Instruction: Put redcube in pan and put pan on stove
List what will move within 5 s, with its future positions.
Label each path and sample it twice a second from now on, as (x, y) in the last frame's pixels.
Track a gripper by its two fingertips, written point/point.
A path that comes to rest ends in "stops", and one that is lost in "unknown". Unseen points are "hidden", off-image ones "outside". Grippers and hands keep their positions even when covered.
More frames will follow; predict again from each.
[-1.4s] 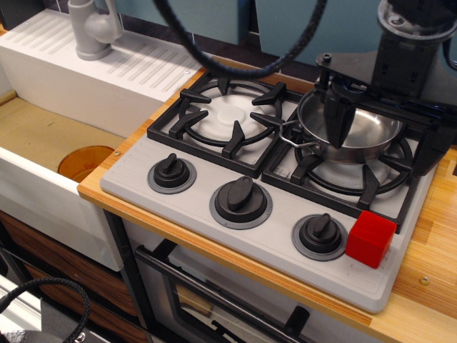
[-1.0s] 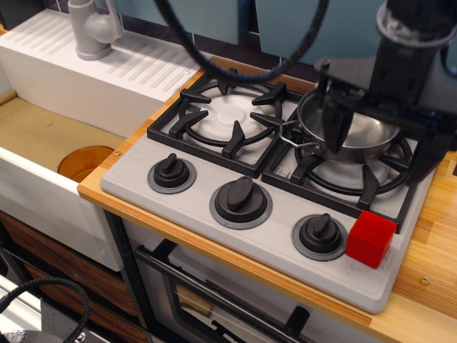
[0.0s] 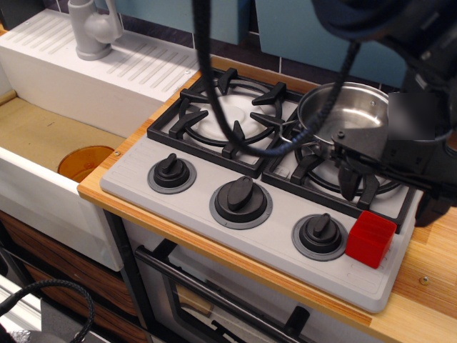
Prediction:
red cube: (371, 239) (371, 239) (371, 239) (371, 240) (371, 247) (401, 161) (392, 101) (374, 74) (362, 99) (346, 121) (346, 121)
black robot gripper: (348, 199)/(421, 226) (347, 211)/(418, 238) (346, 223)/(416, 251) (343, 236)/(408, 261) (346, 243)/(393, 264) (372, 157)/(427, 179) (369, 100)/(415, 119) (353, 76)/(393, 93) (352, 93)/(399, 112) (355, 95)/(413, 120) (324, 67)/(375, 97)

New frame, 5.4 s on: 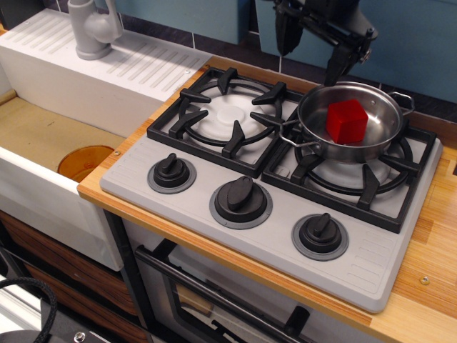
red cube: (346, 121) (347, 122) (353, 124) (357, 125) (357, 125) (356, 139) (368, 140) (360, 117) (333, 90) (300, 81) (266, 71)
steel pan with two handles: (348, 123) (348, 123) (348, 123) (348, 123) (350, 124) (349, 137) (358, 134) (343, 107) (312, 79) (280, 68) (248, 57)
black robot gripper: (283, 56)/(329, 86) (275, 77)/(319, 106) (277, 96)/(320, 123) (277, 111)/(321, 136) (288, 121)/(311, 134) (292, 128)/(306, 137) (304, 112)/(316, 120) (293, 82)/(304, 89) (264, 58)/(274, 65) (233, 50)/(242, 57) (202, 43)/(211, 50)

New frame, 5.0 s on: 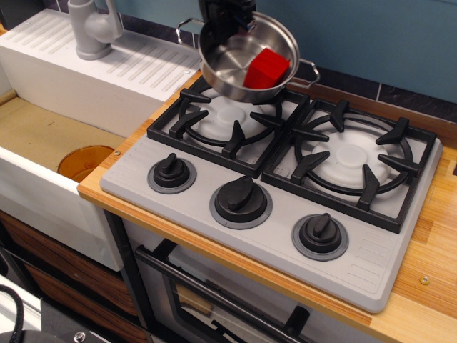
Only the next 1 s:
red cube: (266, 71) (256, 87) (246, 103)
steel pan with two handles: (248, 57) (236, 77) (225, 98)
black robot gripper: (202, 43)/(211, 50) (188, 61)/(202, 73) (174, 79)/(194, 96)

